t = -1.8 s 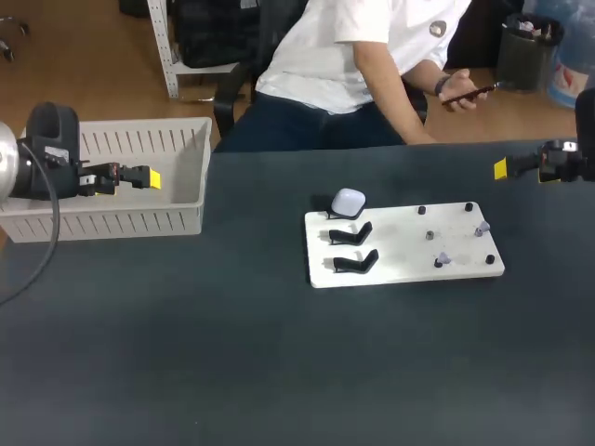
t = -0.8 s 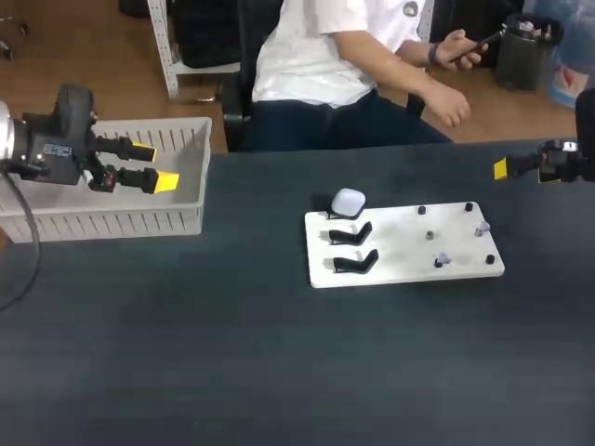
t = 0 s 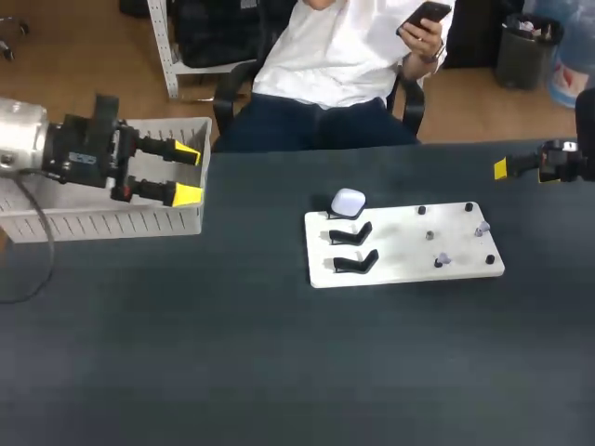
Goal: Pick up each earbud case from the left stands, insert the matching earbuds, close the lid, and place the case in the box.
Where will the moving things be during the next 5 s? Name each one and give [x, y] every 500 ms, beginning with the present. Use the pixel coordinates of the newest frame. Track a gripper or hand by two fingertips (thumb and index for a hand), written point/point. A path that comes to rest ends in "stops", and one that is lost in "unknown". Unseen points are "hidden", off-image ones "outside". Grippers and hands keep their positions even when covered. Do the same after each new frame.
lavender earbud case: [349, 203] [349, 203] [349, 203] [349, 203] [349, 203] [349, 203] [349, 203] [349, 203] [349, 202] [350, 197] [356, 173]
hand on the right: [416, 13]/[423, 21] [426, 16]/[431, 24] [420, 8]/[427, 17] [413, 4]/[415, 8] [408, 1]/[406, 1] [410, 1]/[409, 1] [411, 2]/[419, 1] stops
robot's left gripper: [197, 159]/[199, 193] [252, 168]/[255, 204] [283, 175]/[289, 209] [297, 177]/[304, 211] [301, 176]/[310, 209] [324, 183]/[336, 215] [339, 185]/[349, 216] [344, 193]/[353, 219] [347, 200]/[351, 214] [349, 204]/[351, 212] [343, 181]/[346, 189]

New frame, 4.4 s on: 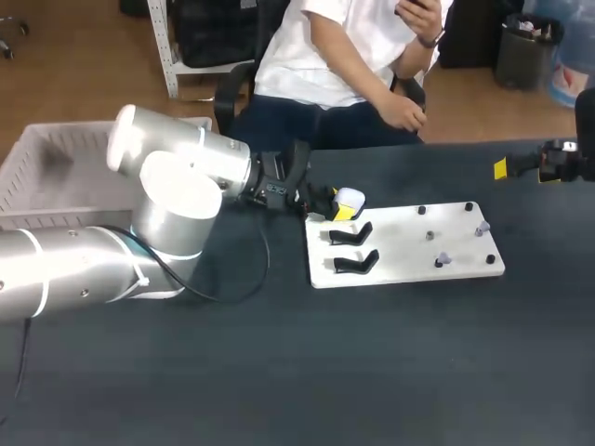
lavender earbud case: [349, 202] [355, 178] [365, 156] [392, 145] [408, 154] [409, 158] [409, 158] [398, 152] [369, 141] [349, 140] [344, 142]
robot's left gripper: [349, 204]/[351, 212] [344, 189]/[346, 197] [367, 155]/[369, 165] [396, 144]/[398, 155] [409, 155]/[411, 166] [410, 159]/[411, 171] [411, 160]/[412, 172] [407, 163]/[408, 174] [374, 146]/[375, 156] [354, 144]/[355, 154] [352, 144]/[354, 154]
robot's right gripper: [499, 174]/[541, 177] [499, 174]/[541, 177] [499, 174]/[541, 177] [487, 179]/[528, 181] [443, 184]/[482, 185] [425, 175]/[462, 174] [420, 173]/[454, 173] [426, 161]/[459, 160] [447, 168]/[482, 162] [469, 192]/[511, 183] [483, 215]/[529, 203]

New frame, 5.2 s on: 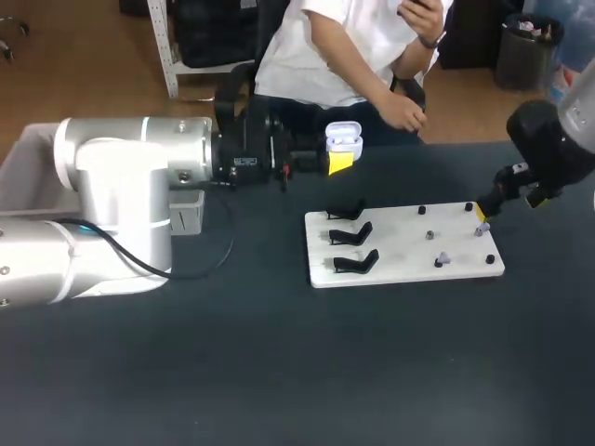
hand on the left: [423, 113]/[426, 123] [423, 113]/[426, 123] [423, 111]/[426, 121] [423, 105]/[427, 115] [426, 96]/[429, 105] [426, 87]/[430, 95] [428, 80]/[431, 90] [430, 82]/[433, 94] [430, 90]/[433, 101] [430, 93]/[433, 104] [430, 86]/[433, 97]
hand on the right: [411, 2]/[418, 1] [413, 1]/[418, 0] [412, 1]/[416, 0] [410, 0]/[414, 0] outside outside outside outside outside [400, 0]/[402, 0] outside
robot's right gripper: [484, 218]/[531, 204] [483, 218]/[532, 202] [486, 226]/[535, 207] [473, 245]/[518, 222] [471, 238]/[505, 221] [478, 237]/[499, 227] [480, 237]/[499, 228] [481, 234]/[496, 227] [485, 235]/[492, 231] [486, 225]/[494, 221] [487, 207]/[496, 204]

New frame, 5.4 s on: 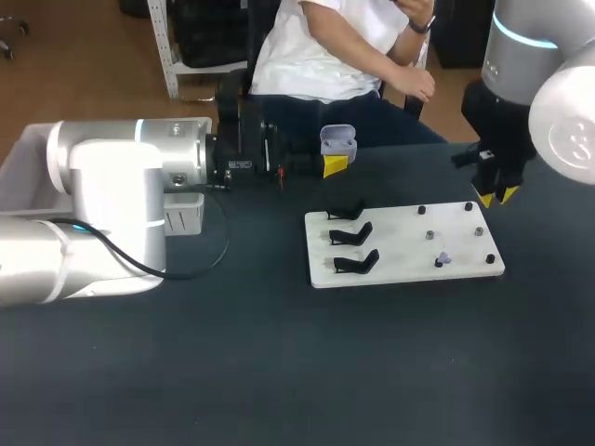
lavender earbud: [494, 199] [468, 192] [444, 179] [421, 166] [385, 144] [360, 128] [352, 128] [347, 131] [347, 133] stops
robot's right gripper: [490, 202]/[499, 199] [461, 194]/[472, 195] [427, 180]/[437, 184] [421, 180]/[431, 184] [376, 141]/[387, 144] [353, 129]/[363, 131] [346, 134]/[357, 136] [343, 136]/[354, 138] stops

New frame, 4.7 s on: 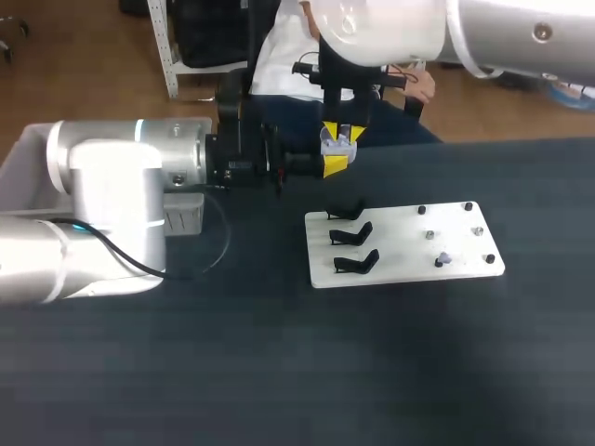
robot's right gripper: [342, 138]/[353, 140] [342, 140]/[353, 141] [344, 140]/[355, 142] [344, 146]/[354, 148] [329, 139]/[368, 142] [352, 154]/[418, 153] [372, 179]/[442, 179] [397, 200]/[464, 206] [434, 235]/[495, 253] [427, 253]/[484, 272] [425, 253]/[478, 275]

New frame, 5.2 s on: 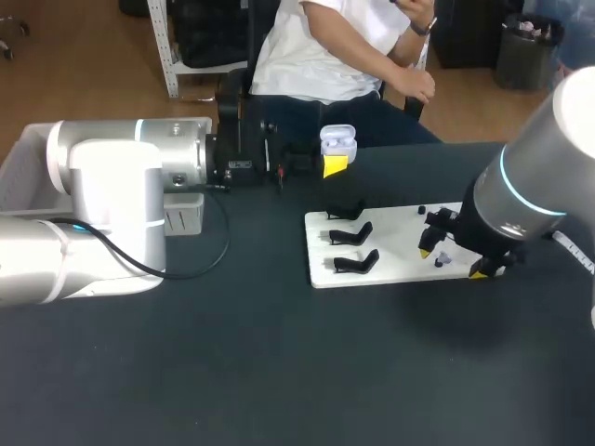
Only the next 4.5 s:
lavender earbud: [443, 258] [443, 258] [443, 258] [443, 258] [443, 252] [443, 246] [434, 211] [413, 176] [371, 146] [351, 127]
robot's right gripper: [429, 256]/[473, 274] [437, 261]/[462, 270] [439, 261]/[457, 268] [441, 260]/[456, 266] [442, 260]/[451, 264] [441, 246]/[451, 249] [434, 217]/[444, 216] [409, 173]/[418, 170] [367, 147]/[375, 143] [345, 129]/[353, 125]

